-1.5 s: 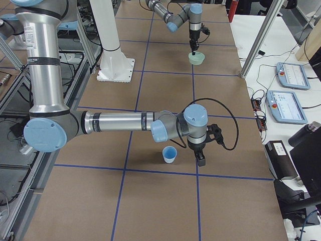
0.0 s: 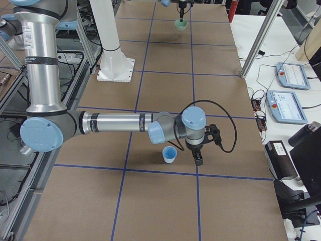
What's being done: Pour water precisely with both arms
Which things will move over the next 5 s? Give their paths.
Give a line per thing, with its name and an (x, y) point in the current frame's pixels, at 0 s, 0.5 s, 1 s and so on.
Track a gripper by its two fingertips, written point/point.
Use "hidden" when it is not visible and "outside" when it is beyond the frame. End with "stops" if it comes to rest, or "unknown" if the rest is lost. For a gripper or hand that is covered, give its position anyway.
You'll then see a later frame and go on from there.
robot's left gripper: (181, 21)/(181, 21) (180, 19)/(180, 19) (180, 19)/(179, 20) (184, 13)/(182, 17) (188, 6)/(186, 10) outside outside outside stops
robot's right gripper: (192, 145)/(197, 162) (192, 145)/(198, 161) (193, 144)/(198, 161) (193, 144)/(198, 160) (191, 146)/(196, 163) (191, 146)/(194, 163) (188, 144)/(190, 162) (185, 146)/(187, 164) stops

